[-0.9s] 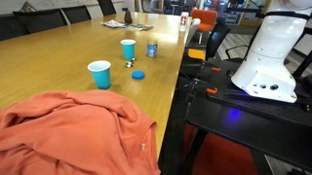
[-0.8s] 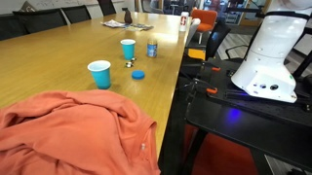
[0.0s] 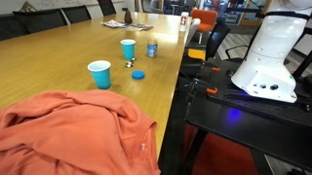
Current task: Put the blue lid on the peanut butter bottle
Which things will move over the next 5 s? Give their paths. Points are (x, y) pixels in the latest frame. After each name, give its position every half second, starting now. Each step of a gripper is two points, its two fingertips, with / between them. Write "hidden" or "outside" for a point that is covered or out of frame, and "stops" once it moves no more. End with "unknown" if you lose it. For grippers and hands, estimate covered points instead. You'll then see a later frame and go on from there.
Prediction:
blue lid: (138, 75) (138, 75) (138, 75) (138, 75) (138, 75) (138, 75) (138, 75) (138, 75) (138, 74) (137, 74) (136, 58)
gripper: outside outside (176, 16)/(170, 21) (176, 22)/(170, 26) (161, 41)/(153, 43) (151, 58)/(142, 62) (146, 65)/(137, 70) (144, 67)/(135, 73) (142, 69)/(133, 76) (140, 72)/(133, 78) (139, 58)/(130, 62)

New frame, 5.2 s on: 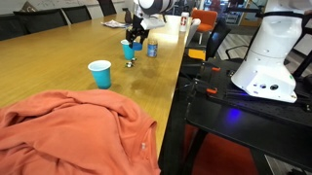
blue lid: (136, 46) (149, 26) (153, 29) (153, 31) (153, 34) (153, 36) (153, 36) (153, 37) (153, 38) stops
gripper: (140, 45)/(131, 47) (154, 25)/(145, 25) (157, 29)/(148, 29) (157, 29)/(148, 30) (159, 32)/(150, 34) (157, 35)/(149, 36) (157, 35)/(149, 37) (157, 36)/(148, 38) (157, 37)/(148, 39) (157, 38)/(148, 40) (157, 35)/(147, 37)

